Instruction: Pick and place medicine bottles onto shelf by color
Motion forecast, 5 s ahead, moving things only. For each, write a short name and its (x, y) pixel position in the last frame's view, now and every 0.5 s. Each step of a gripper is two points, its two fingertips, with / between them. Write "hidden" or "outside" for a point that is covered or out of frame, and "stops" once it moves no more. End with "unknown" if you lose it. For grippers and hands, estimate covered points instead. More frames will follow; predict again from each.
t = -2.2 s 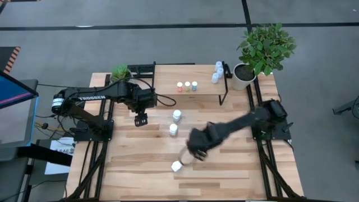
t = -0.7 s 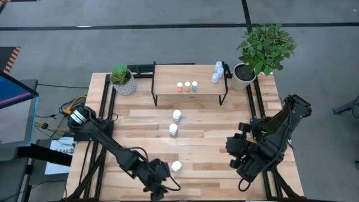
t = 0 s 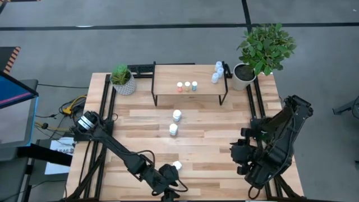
square white medicine bottle: (177, 166) (177, 166) (178, 156) (179, 146) (181, 137) (181, 137) hidden hidden hidden hidden hidden
robot's left gripper: (178, 186)/(180, 197) (180, 179)/(182, 189) (183, 167)/(187, 176) (183, 152)/(188, 161) (181, 142)/(187, 150) (186, 147)/(191, 156) (183, 136)/(185, 148) (175, 122)/(176, 133) (174, 117)/(174, 129) (173, 109)/(173, 120) (181, 110)/(180, 121)
robot's right gripper: (231, 147)/(231, 142) (231, 147)/(231, 142) (231, 147)/(231, 142) (231, 147)/(231, 142) (231, 147)/(231, 142) (231, 147)/(231, 142) (230, 145)/(229, 140) (230, 130)/(230, 124) (237, 125)/(237, 120) (244, 118)/(245, 114) (236, 121)/(238, 117)

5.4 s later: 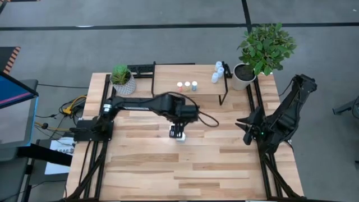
robot's left gripper: (181, 115)/(181, 125) (176, 126)/(173, 135) (176, 124)/(172, 134) (176, 123)/(173, 133) (175, 123)/(173, 133) (176, 124)/(174, 134) (178, 131)/(175, 140) (182, 129)/(179, 139) (183, 132)/(181, 142) (180, 134)/(179, 140) (180, 125)/(179, 130)
robot's right gripper: (235, 123)/(237, 119) (235, 125)/(237, 121) (226, 131)/(226, 129) (217, 122)/(217, 122) (224, 121)/(224, 121) (225, 122)/(225, 122) stops

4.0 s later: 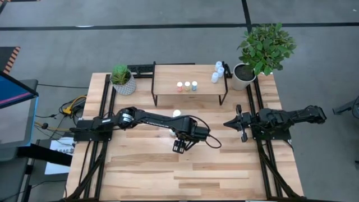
square white medicine bottle: hidden hidden hidden hidden (170, 67) (167, 69) (165, 71) (163, 73) stops
robot's left gripper: (183, 132)/(181, 142) (180, 134)/(179, 140) (180, 125)/(179, 130) (176, 84)/(176, 90) (166, 61)/(167, 67) (162, 66)/(163, 72) (161, 69)/(163, 75) (161, 68)/(163, 76) (165, 62)/(167, 71) (172, 91)/(174, 99) (169, 111)/(171, 120)

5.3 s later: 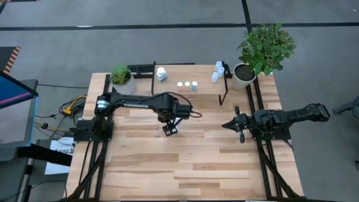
robot's left gripper: (163, 116)/(167, 126) (167, 125)/(172, 135) (170, 123)/(178, 132) (170, 124)/(178, 132) (171, 127)/(179, 135) (172, 128)/(178, 134) (179, 128)/(182, 133) (174, 99)/(178, 102) (167, 82)/(171, 86) (164, 80)/(168, 83) (162, 79)/(167, 82)

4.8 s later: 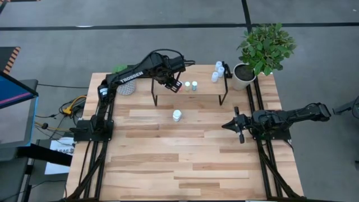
robot's left gripper: (163, 80)/(168, 84) (163, 76)/(168, 79) (164, 74)/(169, 76) (163, 74)/(170, 77) (165, 71)/(172, 74) (172, 79)/(178, 83) (173, 105)/(177, 112) (157, 121)/(160, 128) (171, 116)/(177, 122) (175, 110)/(181, 115) (176, 108)/(182, 115)

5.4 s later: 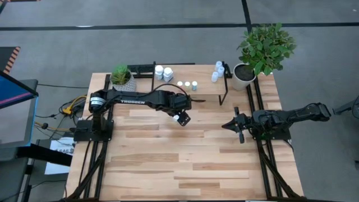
robot's left gripper: (176, 108)/(184, 116) (174, 107)/(183, 114) (174, 107)/(183, 113) (174, 111)/(182, 117) (173, 112)/(182, 118) (174, 115)/(182, 121) (177, 111)/(186, 118) (176, 112)/(184, 119) (180, 119)/(183, 122) (180, 111)/(183, 114) (169, 90)/(174, 93)

